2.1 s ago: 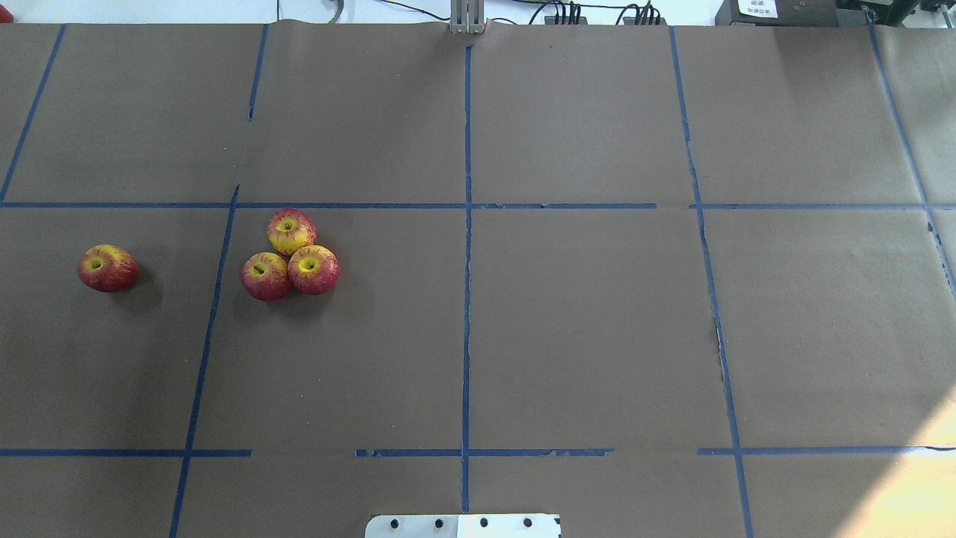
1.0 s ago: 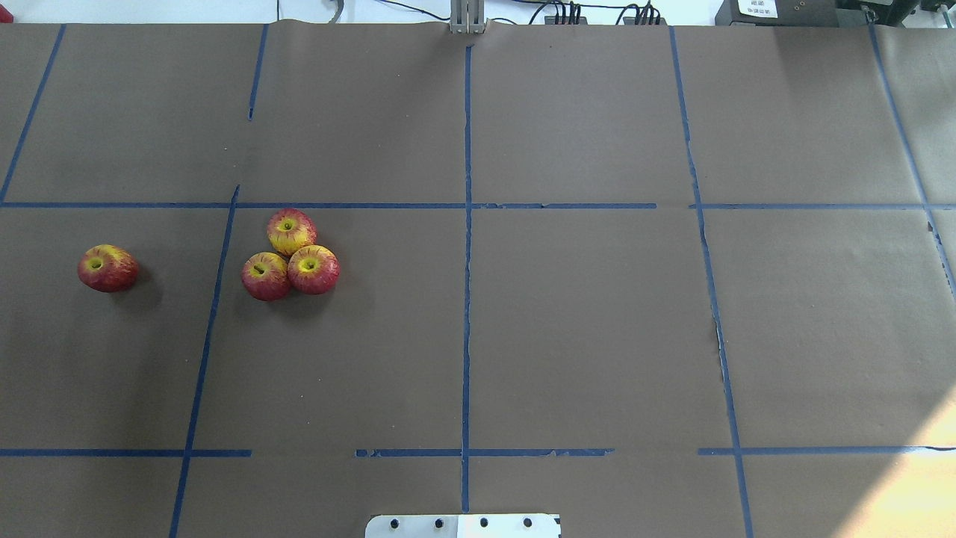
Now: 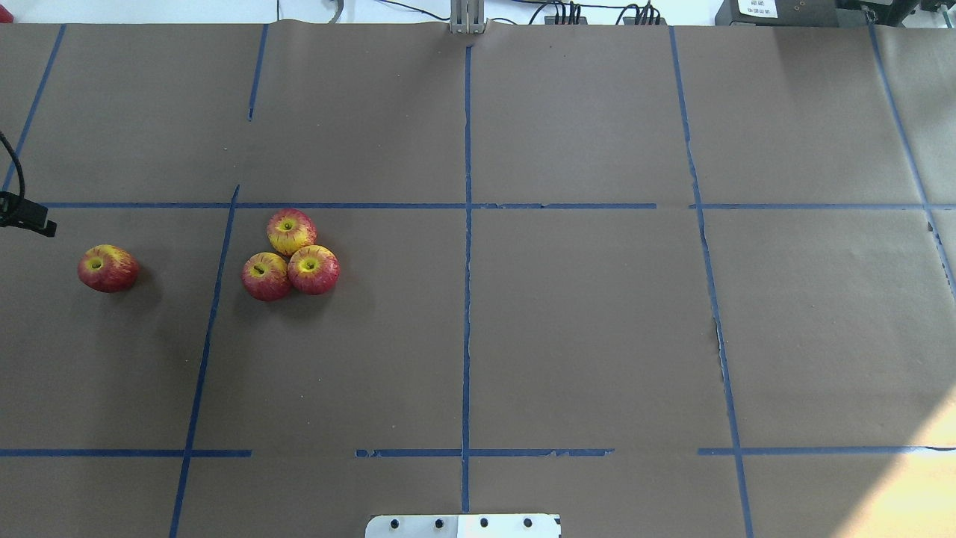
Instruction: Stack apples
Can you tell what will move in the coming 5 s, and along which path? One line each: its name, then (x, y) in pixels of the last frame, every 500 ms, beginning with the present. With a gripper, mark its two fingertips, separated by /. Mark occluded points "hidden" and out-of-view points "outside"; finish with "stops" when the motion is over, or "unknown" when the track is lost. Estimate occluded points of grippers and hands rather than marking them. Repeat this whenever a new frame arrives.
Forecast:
red-yellow apple: (108, 269) (108, 269) (107, 269) (106, 269) (104, 269) (102, 270) (122, 263) (168, 248) (214, 232) (262, 260) (269, 247)
robot's left gripper: outside/(44, 229) (34, 252)/(91, 251) (54, 265)/(109, 264) (67, 264)/(121, 263) (68, 261)/(122, 261) (66, 266)/(120, 265) (76, 268)/(123, 267) (104, 252)/(146, 251) (189, 235)/(232, 223) (240, 266)/(284, 254) (245, 253)/(289, 242)

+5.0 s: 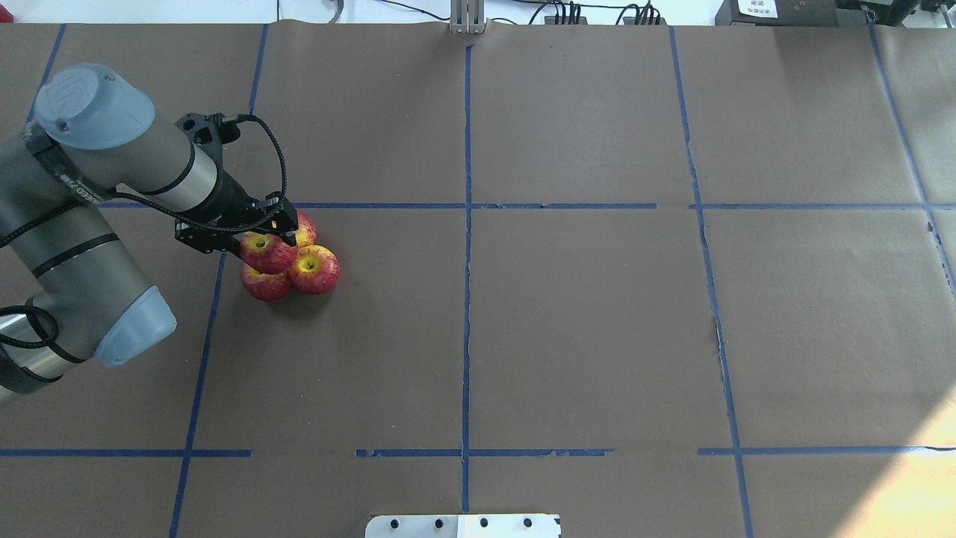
robot's left gripper: (245, 254)/(289, 243) (243, 241)/(286, 231) (248, 244)/(291, 235) (249, 247)/(293, 237) (254, 249)/(301, 239) (241, 243)/(298, 230) (166, 180)/(230, 177) (3, 129)/(71, 142) outside outside outside

